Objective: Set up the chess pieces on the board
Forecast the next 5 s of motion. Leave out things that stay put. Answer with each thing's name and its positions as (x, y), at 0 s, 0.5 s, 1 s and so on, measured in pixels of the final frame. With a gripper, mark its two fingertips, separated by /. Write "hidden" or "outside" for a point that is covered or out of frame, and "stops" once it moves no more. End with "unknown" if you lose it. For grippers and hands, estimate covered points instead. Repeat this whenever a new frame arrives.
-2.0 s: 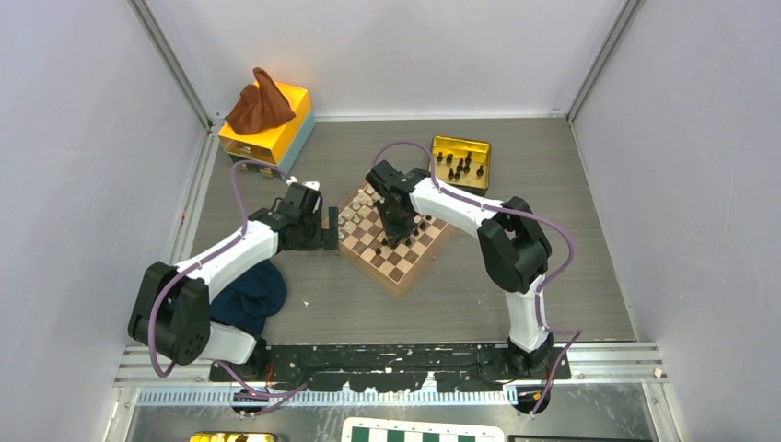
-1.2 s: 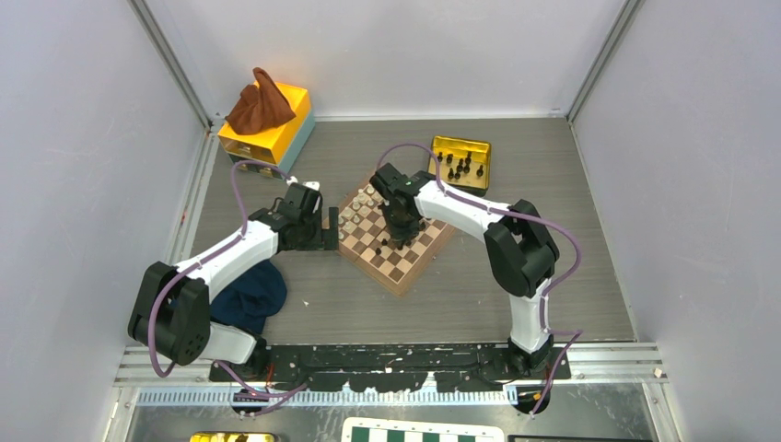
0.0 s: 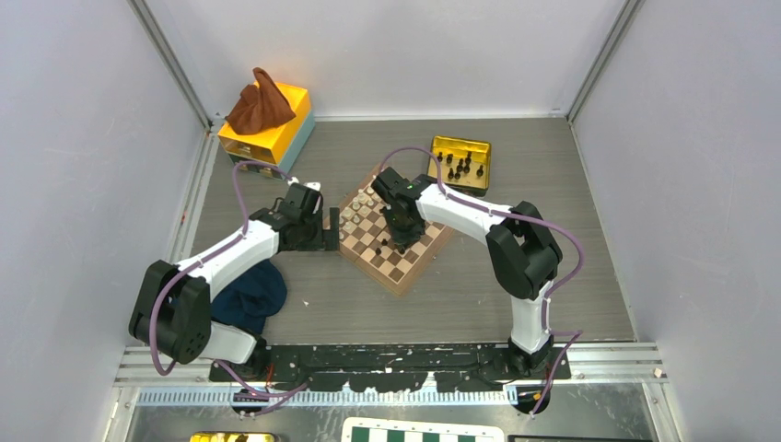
black pawn: (384, 242) (384, 242) (384, 242) (384, 242) (384, 242) (384, 242) (384, 242) (388, 246) (393, 255) stops
robot's right gripper: (400, 249)/(404, 248) (395, 245)/(404, 243) (387, 238)/(396, 235) (383, 241)/(393, 238) (382, 242)/(391, 239) (384, 241)/(387, 240) (384, 241)/(387, 240) (388, 248)/(390, 247) (394, 256)/(397, 255) stops

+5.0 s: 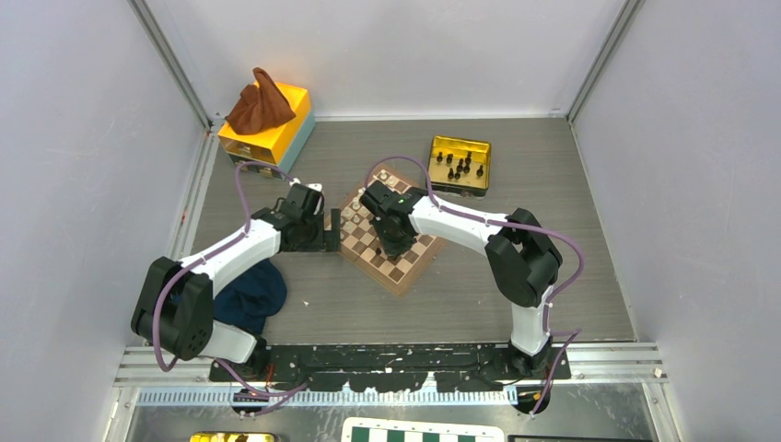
robot's right gripper: (393, 256)/(395, 255) (393, 257)/(396, 256) (391, 258)/(397, 255) (391, 258)/(398, 255) (391, 258)/(398, 255) (393, 258)/(398, 256) (390, 254)/(396, 252) (382, 247)/(389, 244) (377, 250)/(385, 247) stops

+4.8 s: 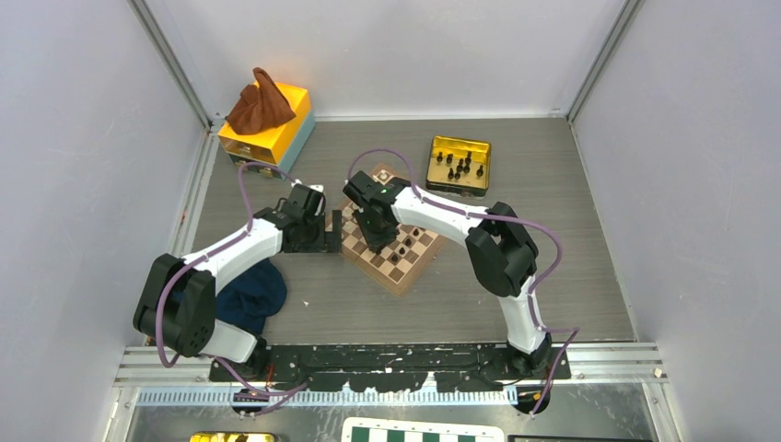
black pawn: (378, 252) (378, 252) (381, 255) (385, 263) stops
robot's left gripper: (306, 249)/(339, 249) (306, 249)/(339, 249) (306, 249)/(339, 249) (306, 249)/(339, 249) (306, 249)/(339, 249) (306, 249)/(339, 249) (306, 249)/(340, 249) (306, 249)/(340, 249) (304, 241)/(338, 240) (295, 234)/(329, 233) (293, 235)/(327, 235)
robot's right gripper: (374, 250)/(380, 248) (376, 250)/(379, 249) (381, 254)/(383, 253) (383, 263)/(386, 261) (384, 264)/(387, 263) (384, 266)/(388, 264) (383, 266)/(389, 263) (370, 245)/(383, 239) (398, 182)/(424, 177) (442, 152)/(462, 154) (443, 146)/(459, 148)

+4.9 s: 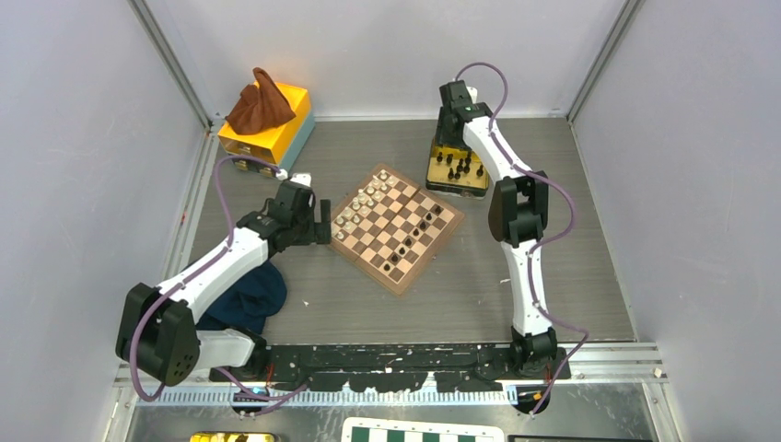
robot's right gripper: (443, 146)/(460, 149) (448, 151)/(460, 152) (448, 151)/(459, 153) (447, 155)/(456, 156) (449, 154)/(453, 155) (450, 154)/(452, 154) (451, 154)/(453, 154) (455, 152)/(456, 152) (441, 166)/(443, 166) (432, 210)/(434, 210) (436, 225)/(438, 225)

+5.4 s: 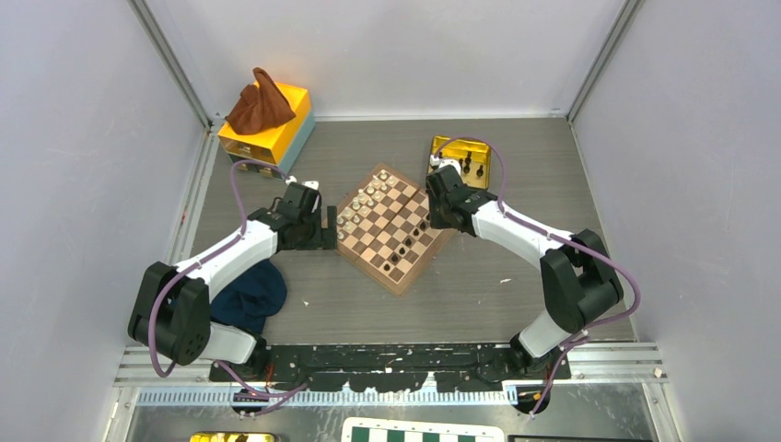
robot's right gripper: (435, 220)/(437, 220) (439, 214)/(441, 213) (439, 217)/(440, 217) (439, 219)/(440, 219) (439, 218)/(440, 218) (437, 220)/(443, 220) (434, 198)/(444, 198) (432, 147)/(447, 148) (436, 140)/(449, 142) (436, 149)/(447, 150) (437, 149)/(447, 151)

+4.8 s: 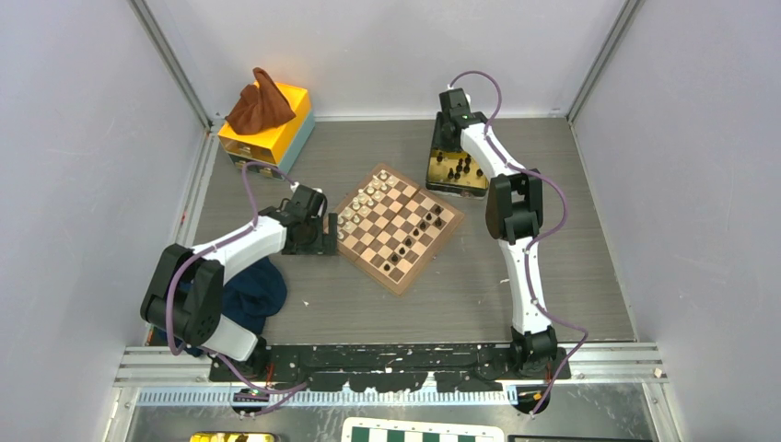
robot's right gripper: (437, 149)/(447, 150) (438, 153)/(447, 155) (441, 155)/(445, 156) (444, 156)/(448, 157) (452, 152)/(456, 152) (449, 193)/(453, 192) (453, 217)/(457, 217) (449, 219)/(454, 219) (447, 216)/(451, 216) stops

